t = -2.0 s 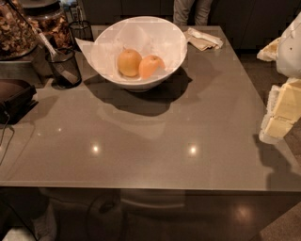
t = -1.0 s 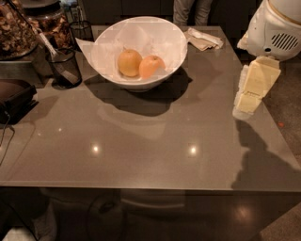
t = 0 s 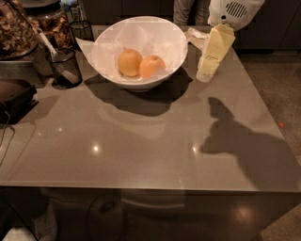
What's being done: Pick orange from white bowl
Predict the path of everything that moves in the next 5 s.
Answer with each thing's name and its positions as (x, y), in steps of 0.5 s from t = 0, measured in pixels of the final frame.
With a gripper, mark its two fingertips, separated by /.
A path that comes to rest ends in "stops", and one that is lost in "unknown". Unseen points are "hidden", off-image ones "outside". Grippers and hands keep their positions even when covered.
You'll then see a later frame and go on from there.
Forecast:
white gripper with yellowish fingers: (203, 79)/(201, 71) (196, 74)/(194, 65) (174, 59)/(174, 51) (170, 57)/(170, 49) (161, 54)/(162, 47) (158, 56)/(159, 48) (155, 57)/(156, 49) (152, 60)/(153, 52) (150, 63)/(152, 53) (150, 65)/(151, 55) (149, 68)/(151, 58)

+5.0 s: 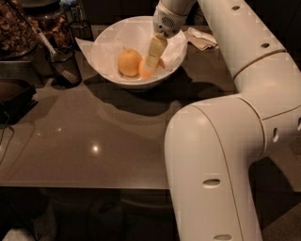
orange: (152, 68) (152, 68) (152, 68) (152, 68) (152, 68) (152, 68) (152, 68) (154, 66) (159, 61) (165, 54) (165, 51)
white gripper with yellowish fingers: (149, 68)/(151, 58) (149, 72)/(151, 61) (150, 74)/(152, 62) (151, 75)/(153, 64) (150, 77)/(152, 64) (149, 78)/(151, 65) (149, 78)/(152, 65) (151, 77)/(154, 64) (157, 74)/(159, 60) (161, 68)/(163, 53) (161, 66)/(163, 51)

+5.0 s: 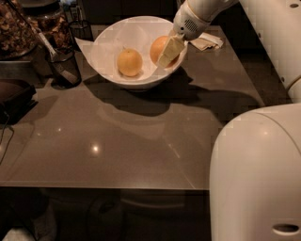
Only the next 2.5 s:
orange: (165, 51) (167, 49) (166, 52) (167, 52) (173, 55) (176, 59)
white gripper with yellowish fingers: (161, 66)/(163, 51) (162, 65)/(163, 50) (161, 69)/(162, 52) (162, 70)/(162, 53) (166, 74)/(166, 56) (168, 78)/(168, 60)

